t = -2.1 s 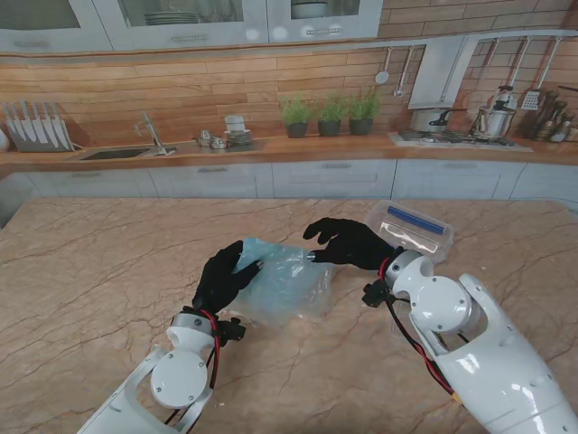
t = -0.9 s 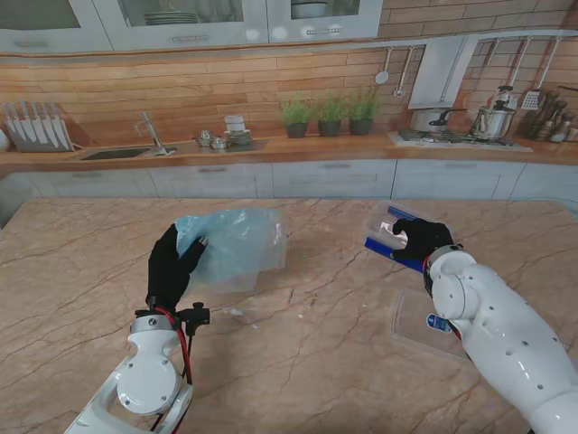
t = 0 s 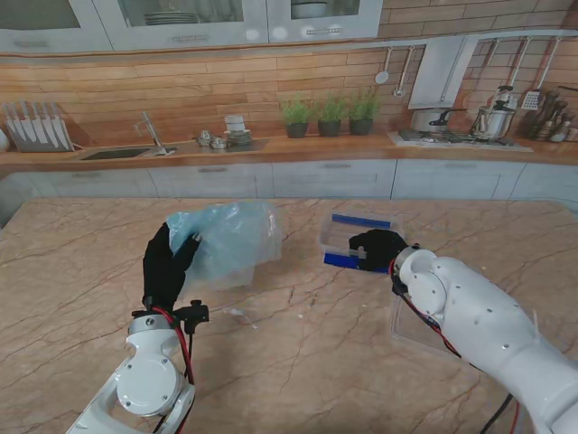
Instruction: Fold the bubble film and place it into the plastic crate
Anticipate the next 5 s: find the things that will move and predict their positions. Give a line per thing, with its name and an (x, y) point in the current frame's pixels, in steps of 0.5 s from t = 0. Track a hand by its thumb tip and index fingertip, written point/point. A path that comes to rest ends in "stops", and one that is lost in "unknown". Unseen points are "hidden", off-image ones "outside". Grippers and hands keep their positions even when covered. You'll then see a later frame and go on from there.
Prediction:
light blue bubble film: (226, 243) (208, 238) (207, 237) (207, 238) (215, 242) (241, 241) (275, 235) (300, 232) (300, 244) (304, 251) (302, 253)
clear plastic crate with blue latches: (361, 241) (314, 258) (299, 264) stops
left hand: (199, 236)/(167, 222) (182, 234)/(147, 222) (180, 234)/(144, 222) (179, 234)/(144, 223) (186, 237)/(153, 224) (212, 230)/(182, 217) (253, 220)/(229, 204) (284, 216)/(265, 196) (286, 231)/(274, 209) (292, 241)/(281, 219) (286, 240)/(272, 222)
right hand: (359, 265)/(350, 244) (320, 281)/(310, 262) (300, 290)/(292, 269) (294, 290)/(290, 275) (308, 265)/(308, 249) (348, 256)/(356, 237) (361, 256)/(370, 237) (371, 256)/(380, 238) (372, 255)/(380, 239) stops

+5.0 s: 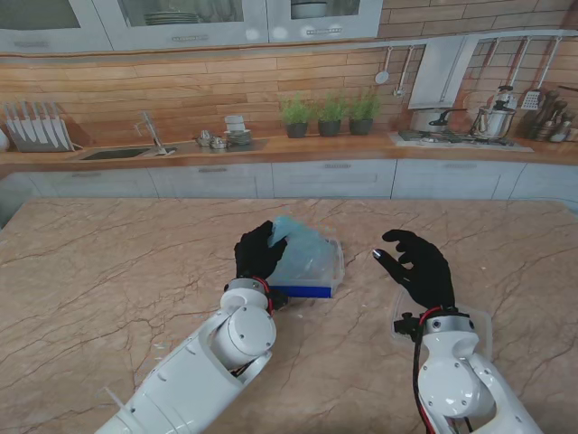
light blue bubble film: (302, 253) (303, 255) (303, 256) (303, 257) (303, 257) (302, 259) (301, 262) stops
left hand: (286, 240)/(272, 222) (288, 245)/(275, 226) (291, 251)/(282, 227) (292, 256)/(286, 228) (291, 257)/(286, 230) (294, 260)/(287, 231) (296, 262)/(287, 231) (295, 260)/(282, 233) (293, 263)/(280, 242) (296, 262)/(283, 250) (309, 264)/(296, 251)
right hand: (375, 252)/(383, 237) (367, 253)/(375, 238) (355, 256)/(361, 240) (338, 256)/(341, 238) (314, 253)/(312, 229) (300, 249)/(295, 230) (297, 249)/(292, 240) (294, 254)/(290, 246) (294, 259)/(289, 251) (296, 264)/(289, 254) (298, 263)/(290, 251)

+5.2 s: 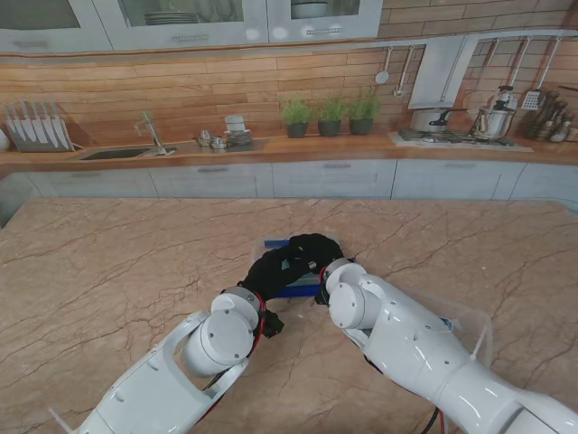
left hand: (313, 264)/(301, 251) (319, 264)/(308, 250) (325, 276)/(310, 261) (330, 287)/(313, 270) (328, 292)/(314, 270) (326, 297)/(315, 269) (324, 301)/(316, 268) (324, 297)/(314, 265) (323, 294)/(313, 263) (323, 292)/(312, 260) (319, 292)/(308, 260)
right hand: (298, 263)/(290, 250) (305, 259)/(302, 246) (322, 249)/(321, 239) (337, 241)/(338, 233) (340, 244)/(343, 235) (344, 246)/(347, 238) (347, 249)/(351, 240) (350, 248)/(353, 239) (353, 248)/(356, 239) stops

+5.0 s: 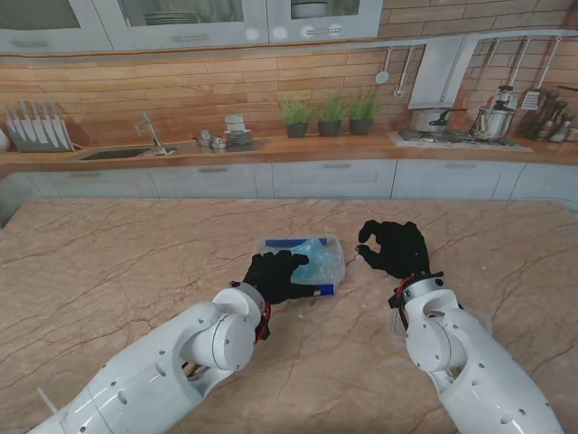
clear lid with blue label: (441, 326) (441, 326) (441, 326) (441, 326) (441, 326) (436, 326) (409, 328) (376, 334) (351, 340) (334, 345) (334, 345)
left hand: (319, 292)/(308, 260) (312, 286)/(300, 253) (294, 278)/(282, 250) (266, 286)/(253, 268) (250, 296)/(234, 286) (251, 299)/(236, 292) (251, 300)/(236, 293) (252, 302)/(237, 295) (258, 307)/(242, 302) (265, 315)/(248, 312) (275, 319)/(255, 316)
right hand: (357, 248)/(360, 239) (363, 250)/(367, 241) (395, 259)/(402, 248) (431, 286)/(449, 268) (463, 303)/(486, 286) (452, 313)/(472, 302) (418, 313)/(435, 298) (386, 317)/(401, 300) (369, 314)/(382, 298) (365, 304)/(376, 288) (373, 317)/(391, 312)

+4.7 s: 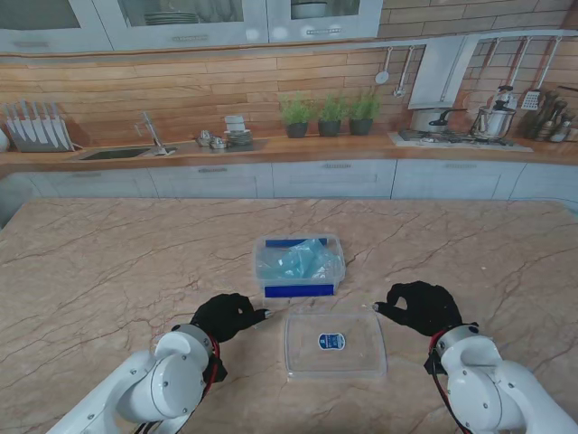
clear lid with blue label: (334, 345) (334, 345) (322, 346) (309, 344) (301, 340) (299, 336) stops
left hand: (271, 313)/(252, 311) (279, 324)/(258, 320) (282, 334)/(264, 333) (280, 330)/(258, 334) (275, 327)/(253, 332) (273, 324)/(250, 331) (271, 321)/(249, 329) (275, 317)/(252, 326) (272, 315)/(249, 324) stops
right hand: (374, 306)/(389, 302) (373, 326)/(392, 321) (351, 329)/(372, 330) (334, 327)/(357, 330) (325, 320)/(349, 326) (324, 315)/(347, 321) (326, 311)/(348, 319) (321, 310)/(348, 319) stops

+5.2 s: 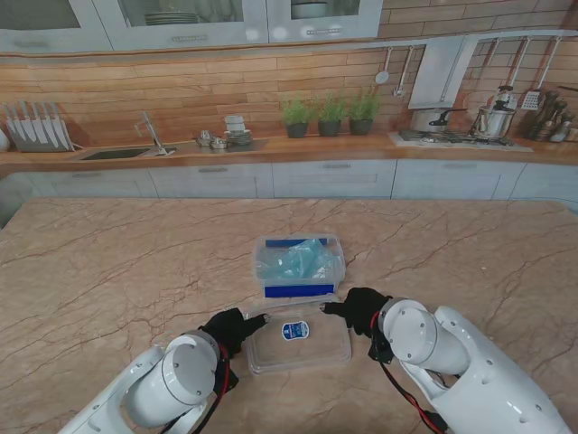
clear lid with blue label: (298, 335) (298, 331) (295, 324) (294, 296) (292, 269) (290, 254) (294, 250) (297, 249) (298, 250) (297, 252) (295, 255)
left hand: (268, 317)/(246, 326) (266, 312)/(244, 322) (264, 304)/(242, 314) (263, 276)/(241, 287) (263, 243)/(241, 258) (261, 228)/(242, 244) (266, 224)/(247, 239) (269, 221)/(251, 239) (268, 224)/(250, 242) (266, 230)/(249, 246) (262, 244)/(246, 253)
right hand: (321, 307)/(346, 319) (320, 304)/(346, 316) (319, 294)/(345, 307) (318, 267)/(343, 282) (315, 242)/(340, 260) (314, 226)/(338, 245) (317, 223)/(342, 242) (321, 226)/(345, 246) (322, 230)/(345, 249) (322, 233)/(344, 252) (323, 236)/(343, 254)

